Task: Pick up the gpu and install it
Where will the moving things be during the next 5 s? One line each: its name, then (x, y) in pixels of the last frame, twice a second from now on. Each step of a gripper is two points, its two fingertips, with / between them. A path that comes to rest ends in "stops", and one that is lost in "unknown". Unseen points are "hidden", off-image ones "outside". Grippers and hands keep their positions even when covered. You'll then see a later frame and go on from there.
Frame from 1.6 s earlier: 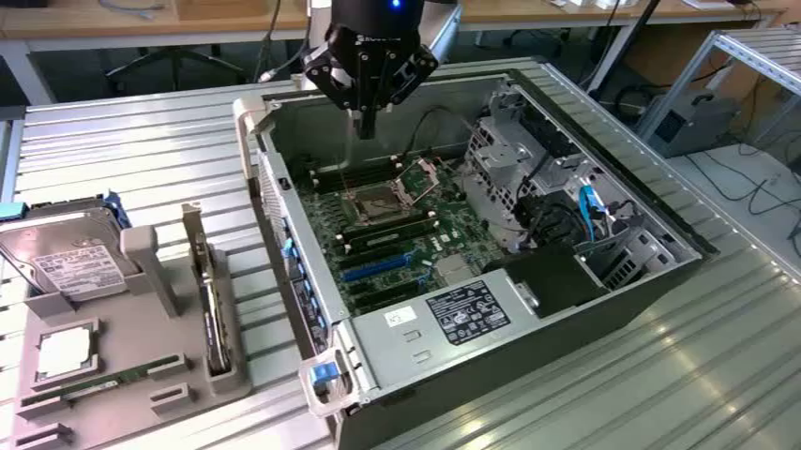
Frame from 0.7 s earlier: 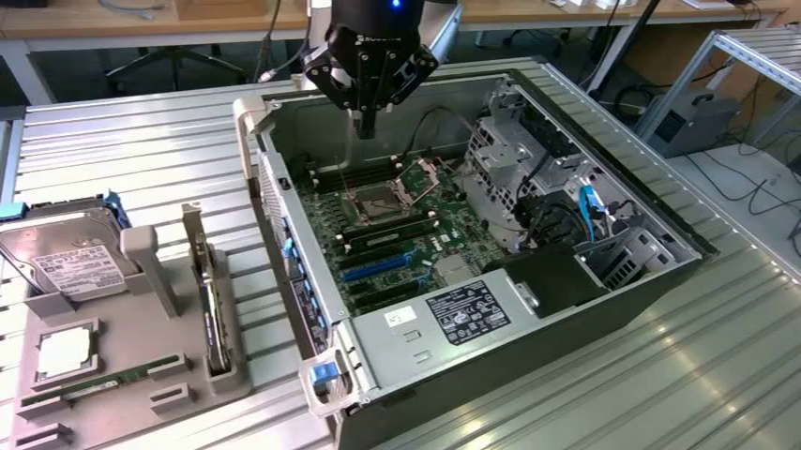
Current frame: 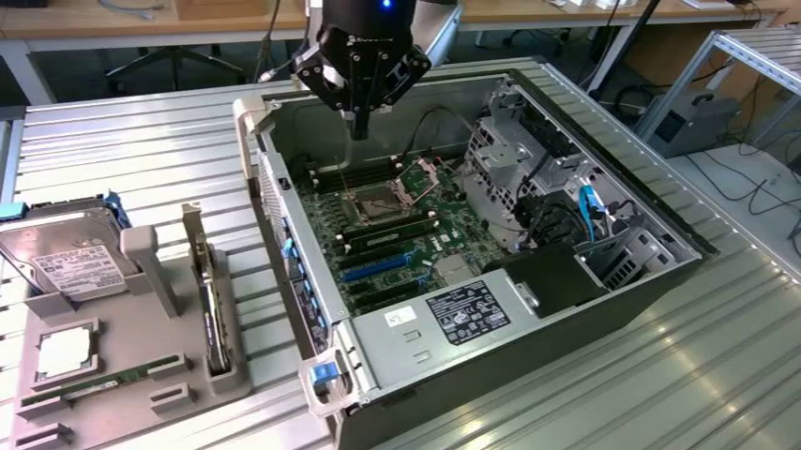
black two-finger gripper: (355, 139)/(364, 139) (343, 141)/(352, 141) (333, 143)/(342, 143) (328, 143)/(336, 143) (318, 145)/(327, 145) (304, 148)/(313, 148) (286, 150)/(295, 150) (268, 153)/(277, 153) (250, 156)/(259, 156) (233, 159)/(241, 158) (225, 161)/(234, 159)

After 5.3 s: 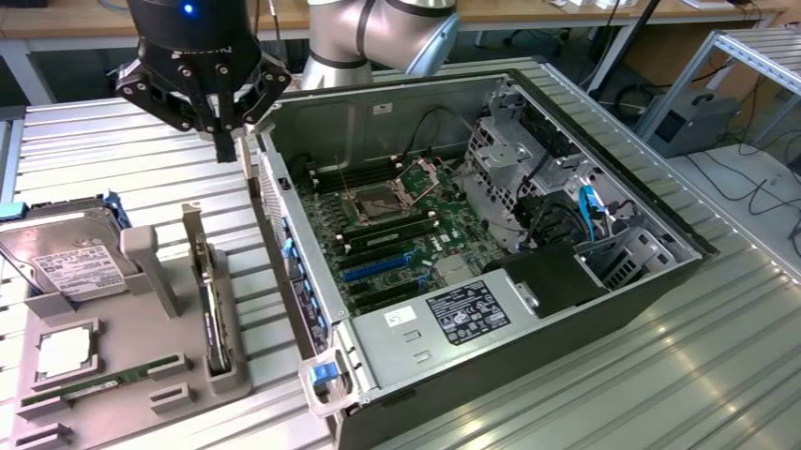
black two-finger gripper: (222, 161)/(232, 160) (201, 164)/(212, 163) (188, 167)/(199, 165) (186, 167)/(196, 166) (184, 169)/(195, 167) (182, 172)/(193, 171) (177, 181)/(189, 179) (175, 190)/(187, 188) (173, 198)/(185, 195) (173, 200)/(185, 198) (174, 208)/(186, 206)

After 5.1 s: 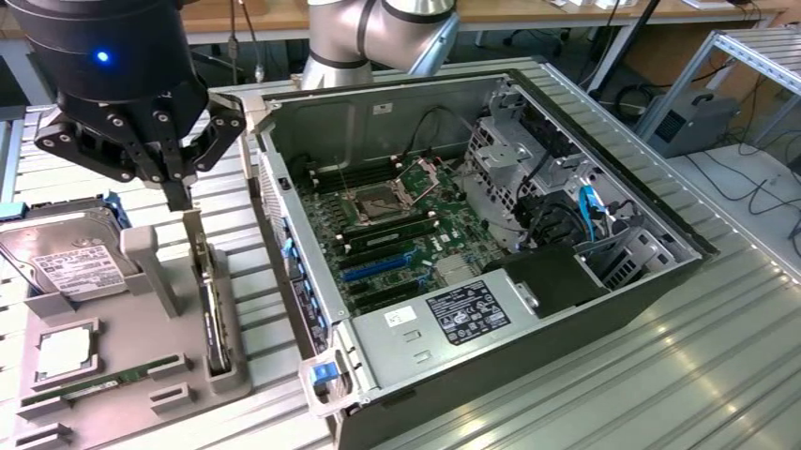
black two-finger gripper: (174, 210)/(186, 207) (175, 215)/(187, 212) (175, 220)/(187, 217) (173, 224)/(186, 222) (167, 227)/(180, 225) (161, 230)/(174, 228) (160, 234)/(172, 233) stops

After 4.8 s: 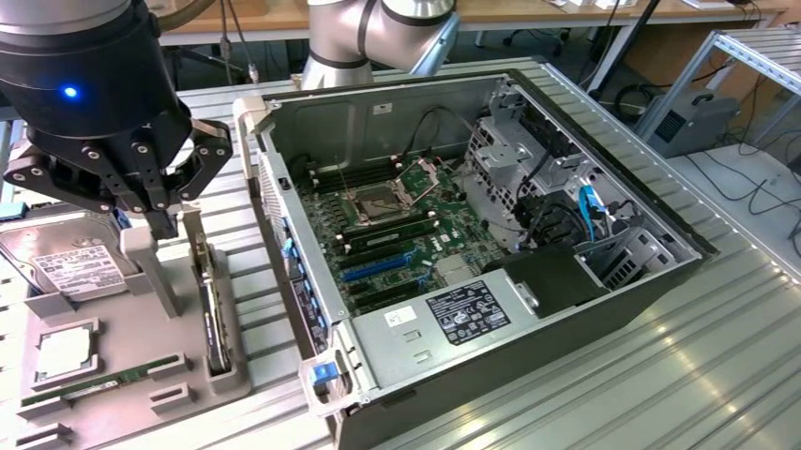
black two-finger gripper: (159, 238)/(171, 236) (151, 241)/(181, 235) (148, 245)/(187, 236) (150, 251)/(190, 242) (153, 257)/(193, 248) (156, 263)/(195, 254) (159, 269)/(198, 260) (162, 278)/(201, 269) (166, 287)/(204, 278) (170, 296)/(208, 288) (169, 299)/(208, 290)

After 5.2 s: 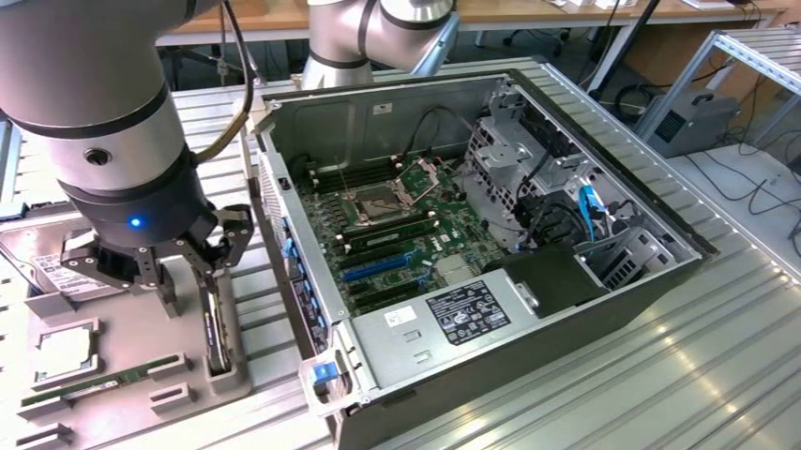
black two-finger gripper: (169, 300)/(208, 291) (174, 302)/(212, 293) (179, 305)/(218, 297) (184, 313)/(224, 303) (188, 319)/(228, 309) (190, 321)/(229, 311) stops

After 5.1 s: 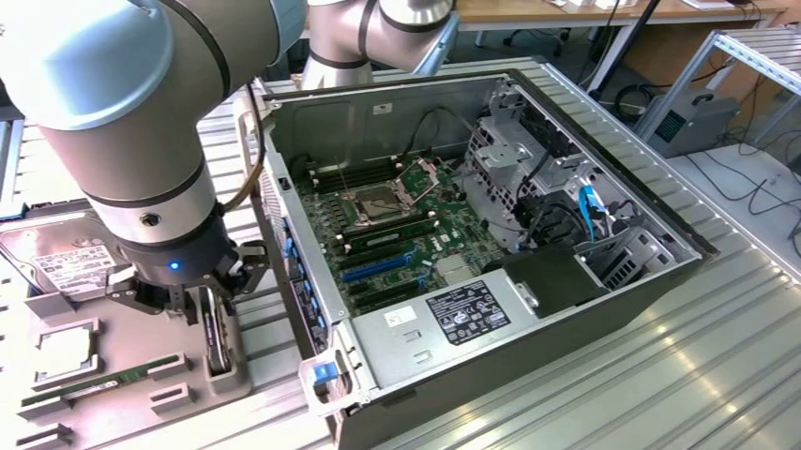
graphics card: (210, 301) (210, 301) (209, 301) (209, 301) (208, 297) (206, 292) (205, 286) (203, 277) (199, 264) (195, 251) (190, 237)
black two-finger gripper: (193, 324)/(232, 314) (196, 323)/(226, 315) (199, 323)/(220, 316) (199, 323)/(220, 316) (198, 318)/(219, 312) (195, 314)/(218, 307) (194, 305)/(217, 298) (192, 295)/(216, 289) (187, 280)/(212, 273) (181, 263)/(207, 257) (175, 247)/(204, 241)

